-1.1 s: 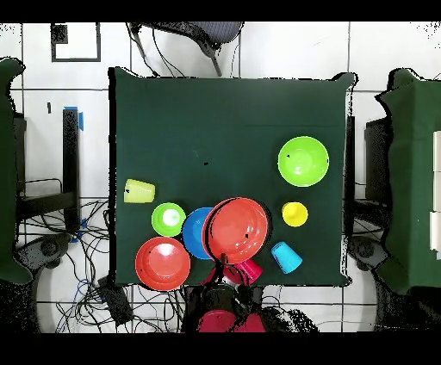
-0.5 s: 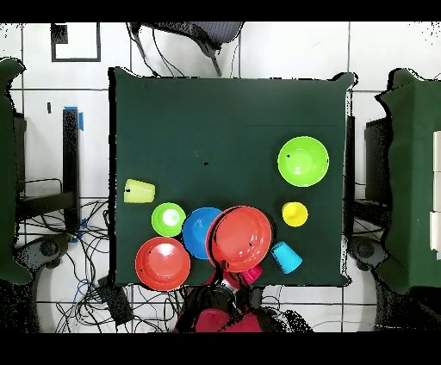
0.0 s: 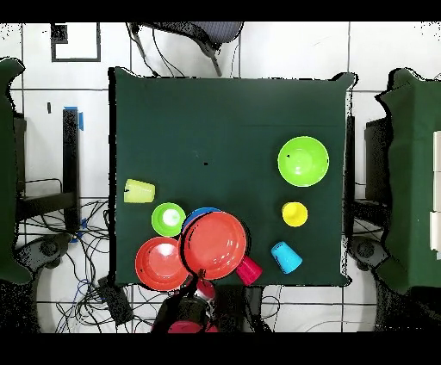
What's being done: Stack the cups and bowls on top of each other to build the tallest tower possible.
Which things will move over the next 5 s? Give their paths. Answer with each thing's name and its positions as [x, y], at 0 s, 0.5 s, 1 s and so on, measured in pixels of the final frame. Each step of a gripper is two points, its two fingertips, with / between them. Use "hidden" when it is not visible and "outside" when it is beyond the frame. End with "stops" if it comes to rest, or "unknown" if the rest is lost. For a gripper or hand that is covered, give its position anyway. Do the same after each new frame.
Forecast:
red bowl: [213, 245] [198, 258] [202, 263] [207, 263] [204, 260] [207, 257] [224, 251] [232, 241] [228, 243] [221, 248] [215, 252]
gripper: [199, 272]/[199, 272] [182, 285]/[182, 285] [187, 289]/[187, 289] [194, 288]/[194, 288] [191, 285]/[191, 285] [191, 282]/[191, 282] [208, 269]/[208, 269] [217, 261]/[217, 261] [215, 263]/[215, 263] [207, 268]/[207, 268] [200, 275]/[200, 275]

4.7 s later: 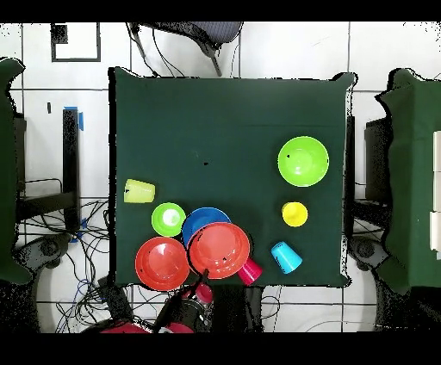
red bowl: [218, 250] [213, 253] [207, 254] [206, 253] [208, 252] [212, 250] [218, 246] [218, 245] [214, 244] [209, 244] [207, 244]
gripper: [204, 271]/[204, 271] [197, 276]/[197, 276] [192, 275]/[192, 275] [192, 273]/[192, 273] [194, 273]/[194, 273] [197, 270]/[197, 270] [198, 264]/[198, 264] [198, 262]/[198, 262] [195, 263]/[195, 263] [190, 264]/[190, 264] [189, 263]/[189, 263]

